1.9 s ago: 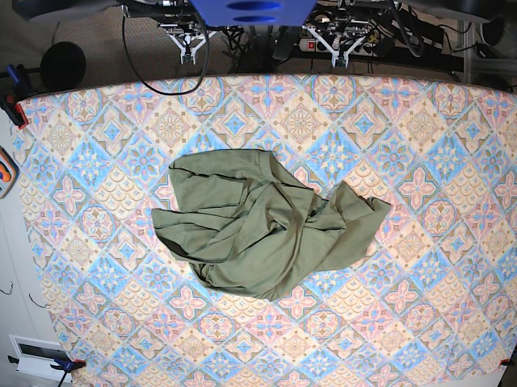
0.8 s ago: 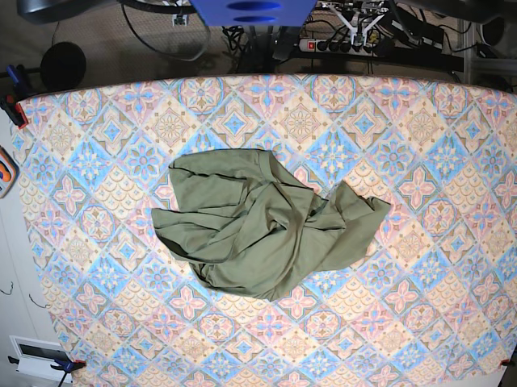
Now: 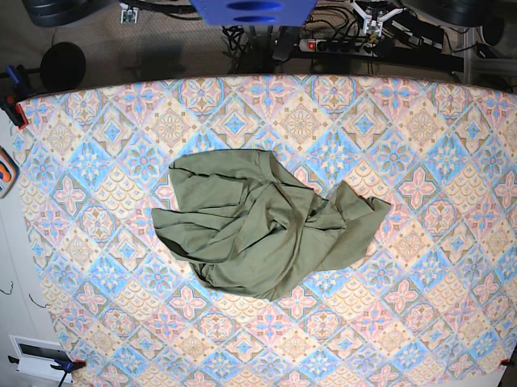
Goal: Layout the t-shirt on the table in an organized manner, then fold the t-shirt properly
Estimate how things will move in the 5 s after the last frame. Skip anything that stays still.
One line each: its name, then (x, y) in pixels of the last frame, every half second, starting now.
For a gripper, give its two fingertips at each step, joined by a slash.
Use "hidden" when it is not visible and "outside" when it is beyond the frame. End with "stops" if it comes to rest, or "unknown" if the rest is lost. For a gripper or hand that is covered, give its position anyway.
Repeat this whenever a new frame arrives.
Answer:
olive green t-shirt: (264, 225) (264, 225) (264, 225) (264, 225) (264, 225) (264, 225) (264, 225) (265, 226) (262, 219) (260, 223) (259, 238)
robot's left gripper: (366, 23)/(365, 22) (372, 63)/(371, 63) (411, 121)/(400, 120) (402, 176)/(387, 175) (382, 170)/(367, 169) (382, 171)/(366, 170) (381, 164)/(366, 163) stops
robot's right gripper: (139, 1)/(138, 1) (107, 61)/(106, 61) (145, 91)/(144, 91) (209, 129)/(208, 129) (240, 151)/(222, 156) (257, 138)/(235, 145) (268, 142)/(247, 150) (265, 153)/(249, 159) (250, 168)/(248, 169) (244, 160)/(241, 161) (277, 239)/(274, 240)

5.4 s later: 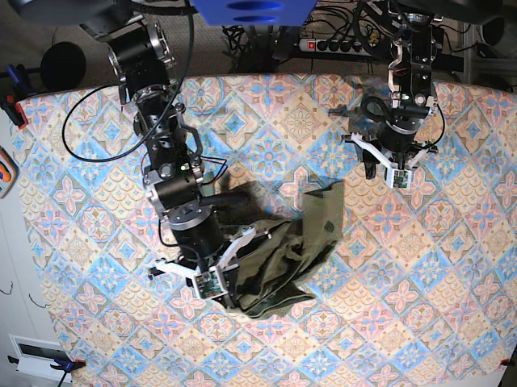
olive green t-shirt: (258, 250) (214, 262) (180, 272) (186, 269) (187, 268) (187, 268) (189, 270) (226, 277) (227, 293) (265, 305) (369, 293)
robot's left gripper: (383, 173)/(367, 172) (363, 200)/(347, 197) (292, 237)/(277, 228) (249, 258)/(236, 248) (225, 258)/(212, 247) (224, 256)/(207, 241) (223, 276)/(210, 265) (262, 317)/(260, 315) (281, 377)/(279, 375) outside outside
robot's right gripper: (235, 289)/(233, 290) (146, 323)/(143, 323) (176, 306)/(174, 306) (195, 309)/(193, 310) (200, 308)/(197, 309) (200, 308)/(197, 309) (200, 308)/(197, 309) (168, 301)/(165, 301) (134, 304)/(132, 305) (191, 303)/(189, 303) (189, 285)/(189, 285)

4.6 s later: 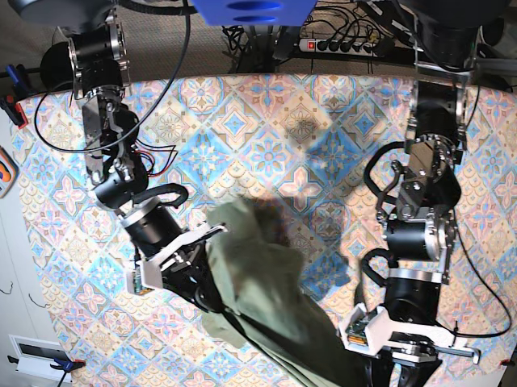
olive green t-shirt: (279, 306) (392, 290) (273, 239) (259, 235) (247, 232) (250, 235) stops
robot's left gripper: outside outside outside (191, 352)/(188, 344) outside/(209, 379) (259, 346)/(249, 337) (342, 221)/(326, 216) (350, 182)/(335, 179) (349, 174)/(334, 171) stops
robot's right gripper: (211, 297)/(210, 297) (174, 275)/(173, 275) (70, 227)/(69, 227) (99, 207)/(93, 207) (140, 196)/(128, 198) (141, 218)/(124, 222) (147, 225)/(132, 226) (129, 218)/(113, 218) (154, 210)/(136, 211) (162, 212)/(144, 213) (175, 211)/(160, 213)

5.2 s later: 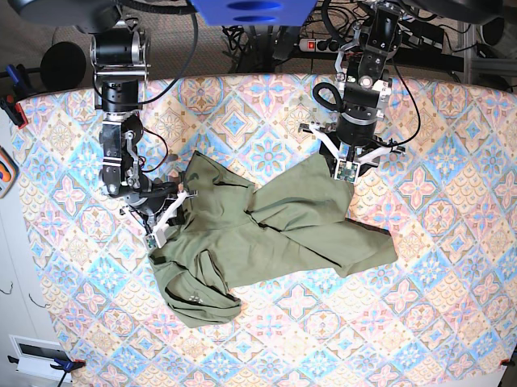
olive green t-shirt: (254, 236) (254, 236) (251, 235) (249, 235) (245, 233) (241, 231) (239, 229) stops
robot's left gripper: (349, 176)/(334, 172) (357, 176)/(342, 173) (355, 173)/(340, 170) (355, 172)/(339, 169) (364, 176)/(349, 174) (393, 201)/(378, 201) (434, 245)/(402, 236) (420, 271)/(396, 254) (398, 266)/(378, 244) (383, 269)/(364, 248) (354, 246)/(354, 245)
robot's right gripper: (182, 211)/(178, 211) (164, 230)/(163, 230) (159, 220)/(142, 221) (164, 225)/(148, 223) (148, 230)/(147, 230) (99, 232)/(98, 232) (101, 231)/(99, 230) (101, 230)/(100, 230) (100, 232)/(99, 232) (99, 232)/(98, 232) (94, 230)/(93, 230)

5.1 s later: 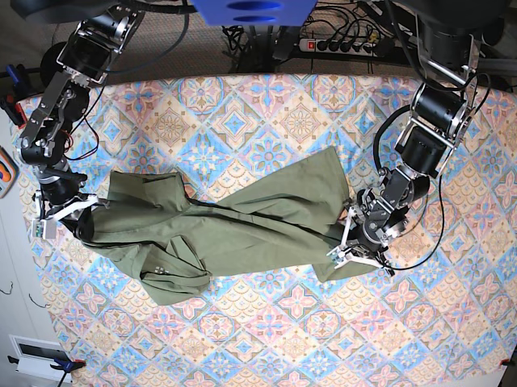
olive green t-shirt: (235, 228) (237, 238) (246, 262) (233, 299) (233, 329) (248, 339) (257, 351) (268, 360) (269, 357) (266, 353) (259, 354)
robot's left gripper: (354, 248)/(353, 247) (386, 300)/(385, 299) (414, 347)/(412, 346) outside outside outside outside outside outside outside outside
robot's right gripper: (94, 230)/(93, 230) (80, 239)/(79, 238) (28, 267)/(27, 267) outside outside outside outside outside outside outside outside

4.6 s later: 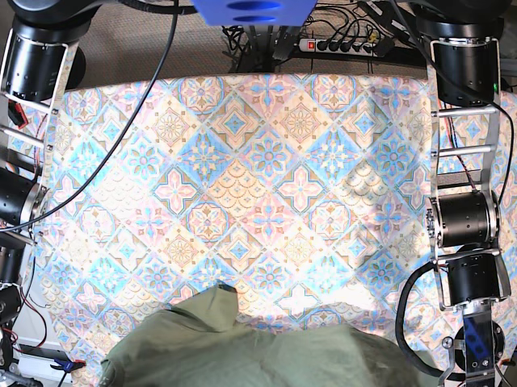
olive green t-shirt: (263, 356) (258, 353) (248, 352) (213, 361) (175, 311) (144, 259) stops
robot's left gripper: outside outside outside outside (465, 332)/(464, 332) (441, 267)/(440, 267) (328, 256)/(315, 246) (257, 253)/(247, 240) (245, 255)/(231, 233) (245, 250)/(231, 229) (233, 245)/(219, 224)
robot's right gripper: outside outside outside outside outside outside (8, 240)/(7, 240) (10, 237)/(8, 237) stops

